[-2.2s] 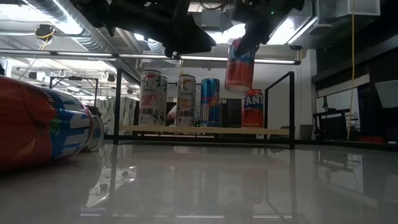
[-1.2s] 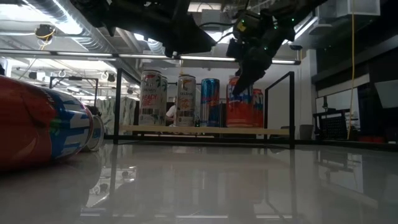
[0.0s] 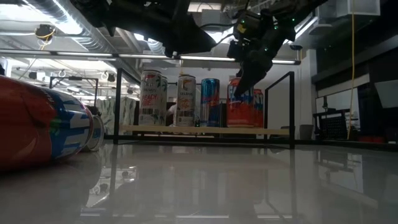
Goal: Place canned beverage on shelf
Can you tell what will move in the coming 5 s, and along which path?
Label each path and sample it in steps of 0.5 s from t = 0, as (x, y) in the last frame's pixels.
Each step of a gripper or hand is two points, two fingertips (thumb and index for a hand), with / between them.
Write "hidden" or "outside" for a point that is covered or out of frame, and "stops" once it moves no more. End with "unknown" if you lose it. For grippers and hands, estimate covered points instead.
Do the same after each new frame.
robot's right gripper: (234, 96)/(232, 99) (235, 97)/(232, 100) (234, 94)/(231, 98) (233, 72)/(231, 78) (232, 68)/(231, 77) (235, 83)/(234, 90) (237, 90)/(236, 94) stops

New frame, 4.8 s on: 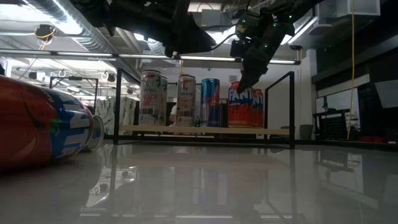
robot's right gripper: (237, 91)/(237, 95) (237, 91)/(236, 95) (232, 79)/(233, 84) (243, 59)/(241, 73) (258, 62)/(247, 76) (264, 79)/(253, 87) (257, 94)/(248, 95) (250, 97)/(245, 96) (239, 94)/(237, 94) (236, 93)/(235, 93) (241, 96)/(239, 95)

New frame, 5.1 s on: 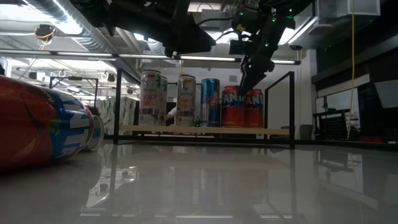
robot's left gripper: (211, 48)/(216, 44) (211, 48)/(216, 44) (211, 48)/(216, 44) (211, 48)/(216, 44) (211, 48)/(215, 43) (194, 23)/(195, 15) (138, 25)/(132, 10) (133, 18)/(127, 2) (139, 28)/(134, 5) (105, 64)/(98, 42) (85, 68)/(69, 47)
robot's right gripper: (240, 95)/(239, 94) (240, 95)/(239, 94) (235, 93)/(235, 91) (236, 93)/(237, 91) (236, 93)/(237, 91) (233, 79)/(233, 78) (226, 69)/(225, 69) (219, 63)/(218, 63) (219, 63)/(218, 63) (213, 50)/(210, 54) (213, 50)/(210, 54)

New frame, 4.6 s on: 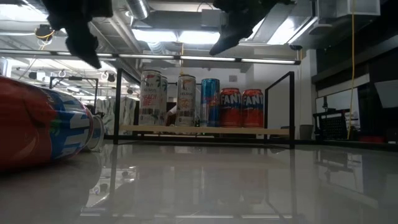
blue Red Bull can: (73, 133) (73, 133) (73, 133) (73, 133) (73, 133) (77, 133) (89, 132) (129, 110) (169, 84) (190, 62) (195, 55)
robot's left gripper: (99, 68)/(91, 47) (84, 68)/(70, 47) (79, 78)/(63, 62) (65, 105)/(38, 99) (61, 124)/(29, 126) (64, 131)/(46, 134) (79, 130)/(69, 132) (126, 112)/(125, 110) (169, 88)/(172, 83) (185, 70)/(190, 64) (192, 59)/(197, 51)
robot's right gripper: (213, 50)/(210, 54) (213, 50)/(210, 54) (213, 50)/(210, 54) (213, 49)/(210, 54) (215, 47)/(209, 55) (215, 47)/(209, 55) (216, 47)/(210, 56) (214, 46)/(211, 56) (214, 41)/(209, 53) (205, 28)/(203, 46) (204, 28)/(202, 46)

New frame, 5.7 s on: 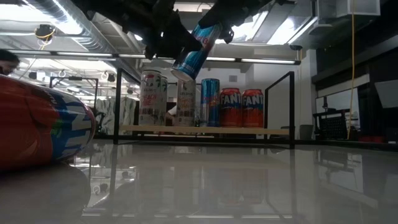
blue Red Bull can: (197, 51) (197, 52) (198, 54) (198, 55) (206, 67) (213, 80) (217, 89) (217, 94) (216, 98) stops
robot's left gripper: (193, 56)/(199, 49) (192, 58)/(199, 48) (192, 57)/(199, 48) (191, 58)/(199, 48) (191, 59)/(200, 47) (189, 62)/(199, 49) (188, 64)/(198, 52) (187, 83)/(200, 76) (195, 104)/(209, 100) (197, 108)/(212, 105) (199, 106)/(214, 102)
robot's right gripper: (199, 24)/(198, 37) (199, 26)/(198, 38) (200, 28)/(199, 40) (200, 27)/(199, 39) (205, 37)/(205, 48) (218, 60)/(219, 67) (213, 74)/(215, 79) (212, 77)/(213, 81) (210, 82)/(212, 86) stops

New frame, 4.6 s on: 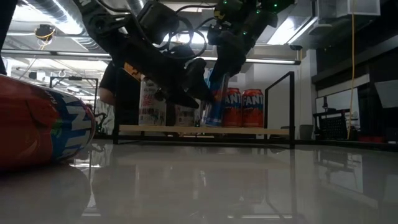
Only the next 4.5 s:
person's hand: outside outside outside outside (356, 139)/(352, 144) (386, 139)/(383, 145) (397, 139)/(395, 146) outside outside outside
robot's right gripper: (210, 82)/(212, 86) (210, 82)/(213, 87) (210, 81)/(213, 86) (213, 69)/(216, 75) (216, 69)/(218, 76) (210, 72)/(213, 79) (208, 76)/(211, 82) (208, 76)/(210, 81) (210, 75)/(210, 81) (212, 76)/(210, 81)

